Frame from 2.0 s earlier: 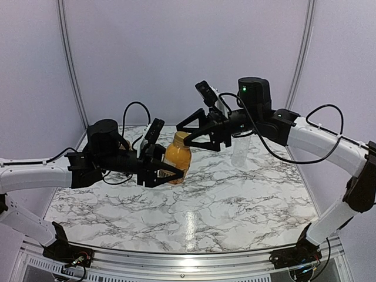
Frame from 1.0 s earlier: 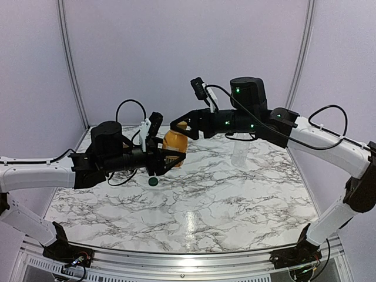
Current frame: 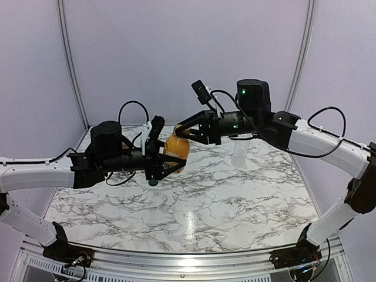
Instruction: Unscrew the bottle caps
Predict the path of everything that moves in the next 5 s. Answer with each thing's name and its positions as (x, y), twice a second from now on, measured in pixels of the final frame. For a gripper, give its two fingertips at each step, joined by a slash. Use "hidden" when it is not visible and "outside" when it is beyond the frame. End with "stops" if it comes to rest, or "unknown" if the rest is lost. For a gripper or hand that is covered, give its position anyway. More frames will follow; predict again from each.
orange juice bottle: (176, 150) (177, 152) (178, 153) (178, 150) (178, 147) (176, 146) (175, 145) (175, 155) (174, 165) (156, 152) (140, 139)
gold bottle cap: (182, 129) (183, 130) (184, 131) (184, 127) (183, 124) (181, 123) (181, 123) (184, 125) (189, 125) (186, 144) (182, 165)
robot's left gripper: (179, 152)/(185, 163) (185, 165)/(183, 177) (185, 161)/(184, 173) (182, 151)/(185, 162) (181, 147)/(186, 158) (178, 145)/(185, 155) (176, 145)/(184, 154) (180, 155)/(183, 167) (181, 167)/(177, 181) (157, 144)/(163, 155) (141, 140)/(150, 148)
robot's right gripper: (177, 132)/(178, 129) (186, 143)/(181, 137) (186, 144)/(180, 132) (185, 134)/(184, 121) (171, 116)/(181, 113) (171, 122)/(179, 119) (172, 121)/(176, 120) (177, 132)/(178, 127) (187, 128)/(185, 123) (183, 142)/(187, 139) (177, 165)/(181, 163)

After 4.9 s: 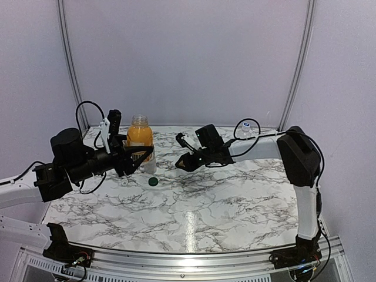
orange juice bottle: (140, 139) (139, 140) (140, 141) (145, 146) (153, 153) (161, 157) (163, 158) (164, 158) (173, 154) (180, 154) (179, 158)
gold bottle cap: (182, 164) (177, 173) (179, 182) stops
robot's left gripper: (142, 140)/(151, 148) (140, 141)/(150, 149) (141, 141)/(151, 150) (145, 145)/(155, 154) (153, 154)/(162, 164) (163, 157)/(171, 168) (163, 158)/(171, 169) (162, 156)/(172, 169) (145, 145)/(162, 159) (136, 141)/(154, 152) (134, 141)/(153, 151)
robot's right gripper: (178, 165)/(182, 163) (173, 175)/(177, 172) (174, 184)/(179, 179) (174, 181)/(187, 170) (178, 141)/(187, 128) (164, 143)/(170, 132) (163, 147)/(165, 142) (163, 146)/(165, 142) (174, 138)/(178, 135) (176, 148)/(182, 144) (175, 154)/(181, 151)

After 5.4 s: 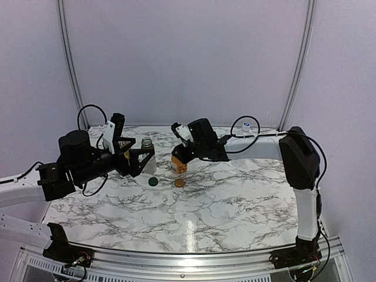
clear plastic bottle: (241, 147) (241, 147) (241, 147) (241, 147) (241, 147) (241, 147) (240, 145) (239, 139) (218, 153) (205, 163) (198, 165)
white and blue bottle cap: (246, 126) (246, 126) hidden hidden (246, 126) hidden hidden (247, 119) (233, 126) (223, 131) (216, 132)
robot's left gripper: (134, 141)/(153, 151) (134, 141)/(153, 152) (132, 145)/(151, 155) (130, 146)/(148, 157) (132, 147)/(150, 158) (134, 149)/(152, 160) (134, 148)/(152, 160) (144, 149)/(161, 161) (159, 158)/(175, 174) (165, 151)/(182, 169) (179, 157)/(193, 180)
robot's right gripper: (175, 153)/(181, 150) (173, 161)/(187, 152) (176, 150)/(194, 140) (205, 120)/(228, 113) (238, 122)/(260, 118) (239, 130)/(251, 128) (240, 128)/(245, 127) (242, 121)/(247, 120) (228, 132)/(232, 130) (217, 138)/(220, 136) (210, 141)/(212, 139)

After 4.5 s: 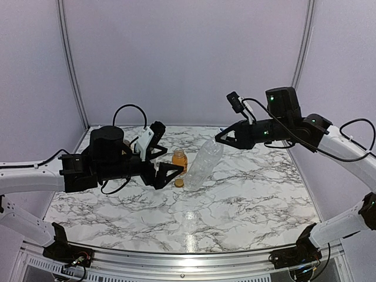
clear plastic bottle: (204, 163) (198, 165) (192, 166) (190, 165) (189, 163) (190, 162) (190, 164) (190, 166) (191, 179) (192, 183) (191, 170)
white and blue bottle cap: (222, 131) (216, 132) (210, 133) (207, 131) (204, 129) (203, 128) (204, 129) (203, 131) (204, 142) (207, 144) (202, 134)
robot's left gripper: (166, 151)/(183, 170) (180, 157)/(194, 180) (187, 159)/(198, 178) (189, 160)/(196, 170) (189, 159)/(196, 168) (191, 159)/(198, 167) (191, 160)/(197, 168) (191, 160)/(197, 168) (195, 176)/(196, 185) (197, 182)/(196, 190) (193, 168)/(197, 176)
robot's right gripper: (216, 138)/(219, 137) (209, 141)/(211, 139) (204, 141)/(205, 139) (202, 138)/(203, 137) (199, 134)/(204, 129) (201, 125)/(207, 121) (198, 129)/(201, 126) (198, 128)/(199, 127) (201, 143)/(198, 139) (205, 147)/(199, 140) (201, 124)/(205, 116)

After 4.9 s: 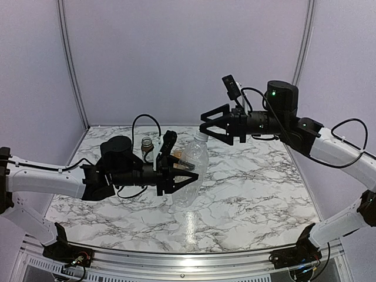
clear plastic bottle: (191, 171) (189, 167) (187, 166) (187, 167) (189, 175) (190, 182) (189, 181) (185, 174) (182, 169) stops
white and blue bottle cap: (202, 135) (199, 132) (197, 131) (197, 132) (197, 139) (197, 145) (198, 145) (194, 141) (192, 136) stops
robot's left gripper: (194, 168)/(197, 177) (189, 165)/(195, 172) (187, 163)/(193, 170) (186, 162)/(193, 169) (187, 165)/(192, 173) (193, 183)/(194, 192) (192, 183)/(193, 192) (186, 171)/(190, 178) (182, 167)/(188, 173) stops
robot's right gripper: (201, 128)/(202, 119) (193, 121)/(204, 117) (189, 130)/(195, 127) (190, 130)/(193, 128) (187, 133)/(189, 129) (197, 152)/(193, 146) (199, 152)/(195, 147) (195, 130)/(199, 120) (182, 129)/(197, 124) (183, 133)/(191, 131) (183, 134)/(186, 132)

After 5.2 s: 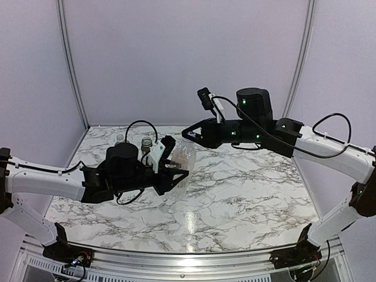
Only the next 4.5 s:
clear plastic bottle: (181, 169) (184, 174) (182, 187) (182, 181) (183, 169) (181, 169) (182, 169) (183, 172) (182, 184) (182, 183)
white and blue bottle cap: (191, 135) (195, 140) (197, 150) (196, 148) (193, 137) (193, 136) (194, 137) (195, 139) (198, 149) (198, 148)
robot's left gripper: (180, 166)/(187, 172) (186, 173)/(189, 181) (186, 185)/(184, 194) (184, 180)/(186, 187) (182, 169)/(188, 175) (181, 167)/(187, 173) (181, 167)/(186, 173) (183, 169)/(188, 176) (186, 187)/(185, 195) (185, 182)/(186, 189)
robot's right gripper: (183, 134)/(187, 133) (189, 138)/(190, 135) (195, 153)/(192, 148) (196, 142)/(196, 128) (189, 128)/(202, 123) (185, 133)/(193, 131) (185, 135)/(189, 134) (191, 137)/(193, 135) (200, 157)/(196, 152) (201, 150)/(197, 135)

